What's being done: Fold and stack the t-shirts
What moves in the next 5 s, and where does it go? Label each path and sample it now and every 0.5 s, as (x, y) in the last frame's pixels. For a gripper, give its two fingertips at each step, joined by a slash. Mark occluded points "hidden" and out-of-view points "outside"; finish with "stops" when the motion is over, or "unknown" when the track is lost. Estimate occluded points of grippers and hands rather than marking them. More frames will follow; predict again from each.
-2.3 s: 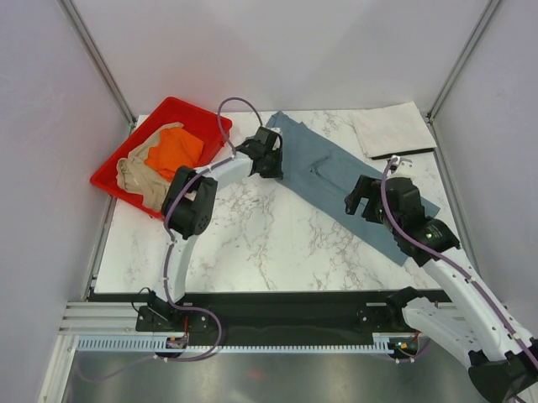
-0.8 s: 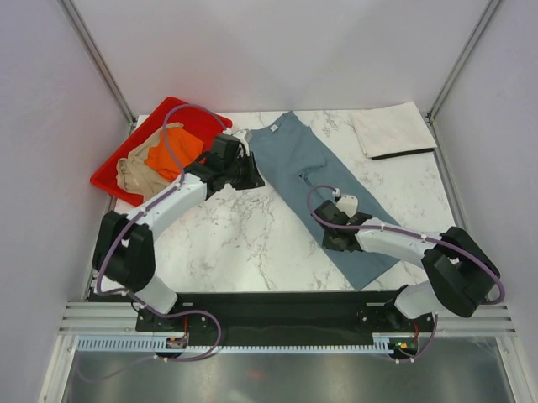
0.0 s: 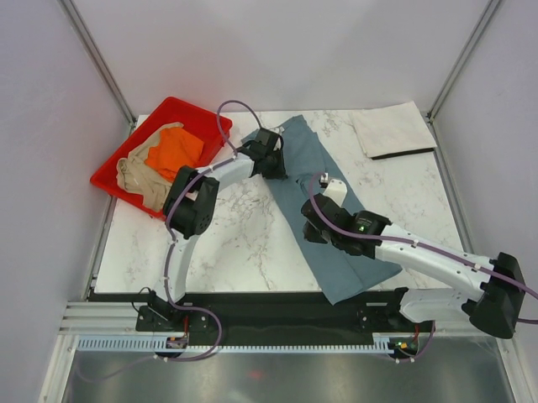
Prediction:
robot's left gripper: (285, 178)/(287, 178) (296, 168)/(299, 168) (310, 220)/(312, 221) (319, 281)/(320, 282) (327, 283)/(327, 283) (309, 287)/(309, 287) (278, 282)/(278, 282) (283, 272)/(285, 272) (288, 279)/(289, 279) (273, 280)/(274, 281) (278, 276)/(279, 276)
robot's right gripper: (304, 229)/(305, 229) (325, 229)/(325, 229) (338, 219)/(340, 219) (362, 219)/(364, 219) (361, 224)/(362, 224) (354, 223)/(356, 223) (338, 222)/(339, 222) (345, 253)/(345, 253) (347, 241)/(347, 241) (348, 264)/(348, 264) (354, 279)/(354, 279)

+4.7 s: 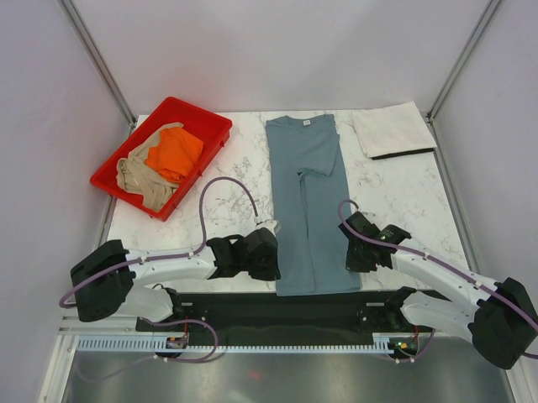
robot's left gripper: (278, 276)/(279, 276) (268, 281)/(271, 282) (270, 279)/(278, 280) (278, 285)/(280, 285) (272, 288)/(272, 288) (264, 288)/(269, 288) (264, 287)/(271, 288) (264, 294)/(272, 294) (269, 294)/(269, 294) (263, 290)/(263, 290) (259, 291)/(259, 291)
robot's right gripper: (351, 269)/(351, 269) (354, 279)/(354, 279) (348, 259)/(348, 259) (349, 259)/(349, 259) (347, 277)/(347, 277) (347, 288)/(347, 288) (348, 291)/(348, 291) (340, 288)/(352, 290) (339, 288)/(353, 291) (341, 290)/(353, 294) (339, 295)/(346, 298)

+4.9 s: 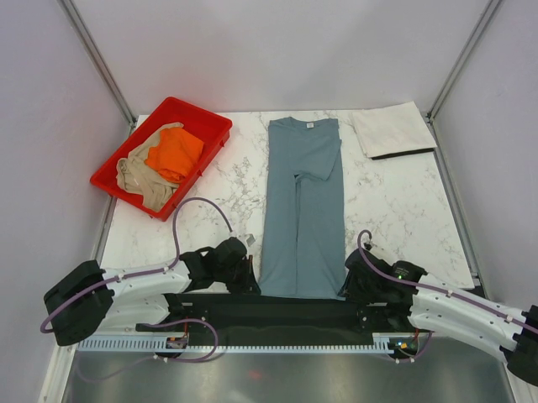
blue-grey t-shirt: (304, 208) (304, 208) (305, 196) (305, 184) (305, 175) (305, 172) (304, 171) (304, 170) (304, 170) (303, 184) (301, 191)
robot's left gripper: (259, 291)/(259, 291) (261, 290)/(261, 290) (267, 271)/(267, 271) (276, 212)/(276, 212) (276, 169)/(276, 169) (273, 166)/(273, 166) (267, 166)/(274, 163) (259, 188)/(267, 186) (262, 213)/(270, 211) (265, 229)/(265, 229) (258, 224)/(265, 223)
robot's right gripper: (339, 295)/(347, 298) (343, 296)/(343, 296) (342, 279)/(342, 279) (345, 223)/(345, 223) (343, 184)/(343, 184) (340, 173)/(340, 173) (334, 169)/(345, 171) (340, 203)/(353, 205) (336, 215)/(345, 217) (344, 231)/(344, 231) (347, 222)/(352, 224)

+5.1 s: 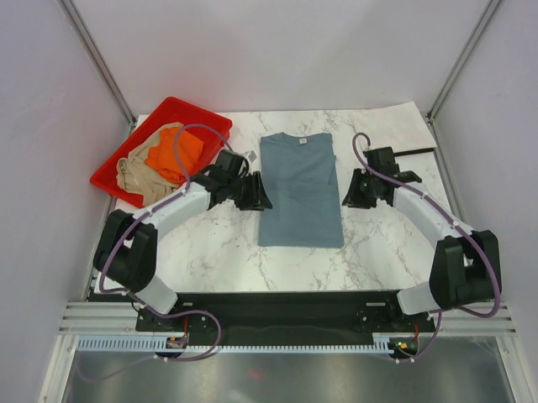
robot's left gripper: (264, 208)/(271, 207) (274, 184)/(281, 183) (266, 185)/(273, 184) (264, 184)/(271, 183) (261, 178)/(270, 176) (253, 225)/(262, 223) (265, 236)/(265, 236) (261, 241)/(262, 241) (250, 247)/(260, 244) (254, 252)/(263, 247) (258, 250)/(264, 246)
robot's right gripper: (344, 204)/(348, 205) (336, 189)/(344, 189) (332, 188)/(338, 187) (336, 186)/(336, 186) (337, 178)/(346, 179) (343, 216)/(354, 219) (340, 237)/(349, 240) (339, 237)/(345, 240) (340, 240)/(351, 248) (339, 242)/(348, 250) (339, 243)/(346, 249)

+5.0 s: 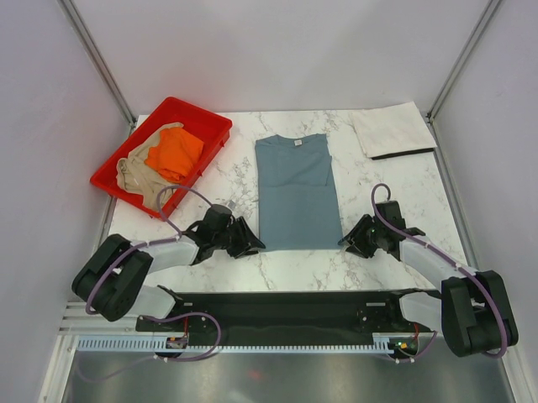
blue-grey t-shirt: (297, 194) (297, 195) (296, 198) (295, 194) (293, 182) (291, 170) (288, 162) (287, 161) (287, 161) (287, 162) (288, 168)
robot's left gripper: (258, 250)/(264, 246) (260, 246)/(260, 246) (263, 255)/(263, 255) (262, 226)/(262, 226) (255, 165)/(255, 165) (252, 143)/(252, 143) (249, 136)/(249, 136) (244, 138)/(252, 135) (250, 171)/(258, 168) (252, 178)/(256, 177) (253, 184)/(253, 184)
robot's right gripper: (339, 243)/(346, 249) (344, 245)/(344, 245) (349, 245)/(349, 245) (353, 212)/(353, 212) (338, 147)/(338, 147) (324, 126)/(324, 126) (319, 127)/(319, 127) (317, 131)/(329, 135) (317, 167)/(329, 168) (319, 176)/(327, 177) (323, 185)/(323, 185)

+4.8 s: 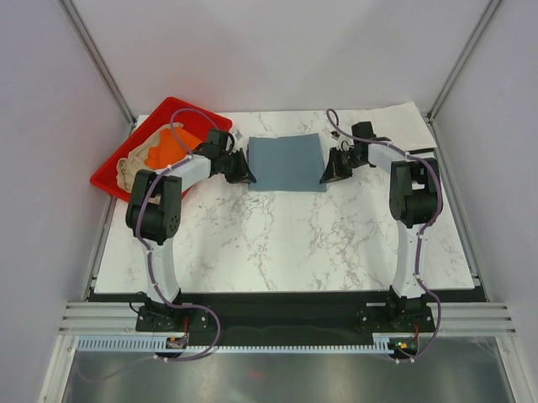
blue-grey t-shirt: (287, 163) (289, 176) (292, 182) stops
robot's left gripper: (254, 181)/(254, 181) (252, 192)/(252, 192) (245, 194)/(250, 192) (265, 174)/(271, 172) (265, 174)/(270, 172) (264, 176)/(269, 174) (265, 176)/(270, 174) (264, 176)/(270, 173) (259, 169)/(266, 166) (261, 204)/(267, 201) (257, 201)/(264, 199)
robot's right gripper: (323, 182)/(323, 182) (325, 196)/(325, 196) (328, 205)/(336, 206) (309, 180)/(309, 180) (277, 196)/(277, 196) (279, 201)/(279, 201) (282, 208)/(282, 208) (290, 207)/(290, 207) (293, 202)/(293, 202) (310, 195)/(310, 195) (319, 187)/(322, 188)

